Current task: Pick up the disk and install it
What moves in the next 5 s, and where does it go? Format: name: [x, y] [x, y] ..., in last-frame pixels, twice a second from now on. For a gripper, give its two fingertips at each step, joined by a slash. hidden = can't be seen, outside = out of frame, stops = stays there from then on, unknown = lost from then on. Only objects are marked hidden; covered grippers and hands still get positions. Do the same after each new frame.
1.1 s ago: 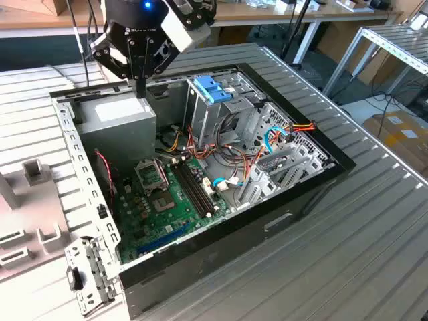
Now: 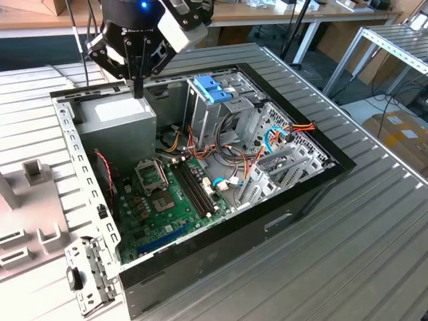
gripper: [140, 99]/[140, 99] [139, 99]/[138, 99] [137, 99]/[137, 99] [135, 100]/[135, 100] [133, 100]/[133, 100] [132, 101]/[131, 101] [130, 101]/[130, 101] [128, 101]/[128, 101] [126, 102]/[126, 102] [123, 103]/[122, 103] [121, 103]/[120, 103]

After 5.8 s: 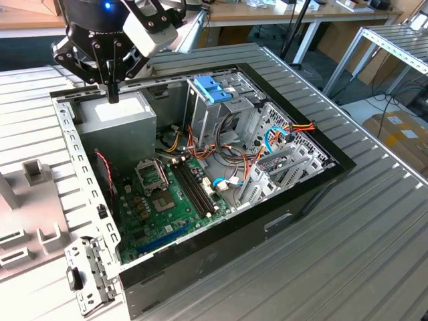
gripper: [117, 104]/[117, 104] [115, 105]/[114, 105] [113, 105]/[112, 105] [111, 105]/[110, 106] [109, 106]/[108, 106] [107, 106]/[106, 107] [104, 107]/[104, 107] [101, 108]/[101, 108] [98, 109]/[97, 109] [95, 109]/[95, 109] [93, 110]/[93, 110]

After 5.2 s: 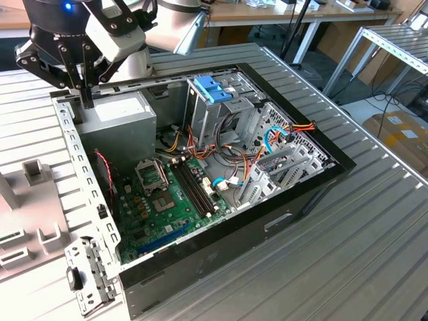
gripper: [92, 110]/[92, 110] [90, 110]/[90, 110] [88, 111]/[88, 111] [85, 111]/[85, 112] [83, 112]/[82, 112] [80, 113]/[80, 113] [77, 113]/[77, 113] [74, 114]/[74, 114] [71, 115]/[71, 115] [66, 116]/[65, 116] [63, 117]/[62, 117]

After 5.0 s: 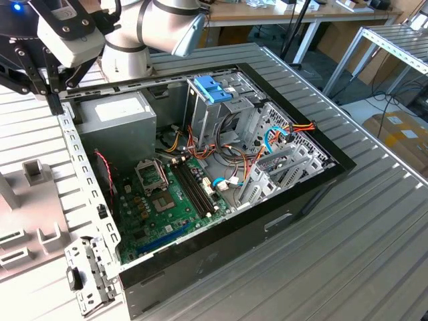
gripper: [63, 117]/[62, 117] [59, 117]/[59, 118] [56, 118]/[56, 118] [52, 119]/[52, 119] [48, 120]/[47, 120] [44, 121]/[43, 121] [39, 122]/[39, 122] [34, 123]/[34, 124] [29, 125]/[28, 125] [25, 126]/[25, 126] [22, 126]/[21, 127]

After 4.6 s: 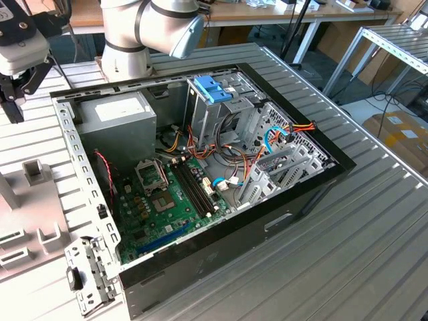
gripper: [25, 126]/[24, 126] [21, 127]/[20, 127] [17, 128]/[16, 128] [12, 129]/[11, 129] [8, 130]/[8, 130] [5, 131]/[4, 131] [0, 132]/outside outside outside outside outside

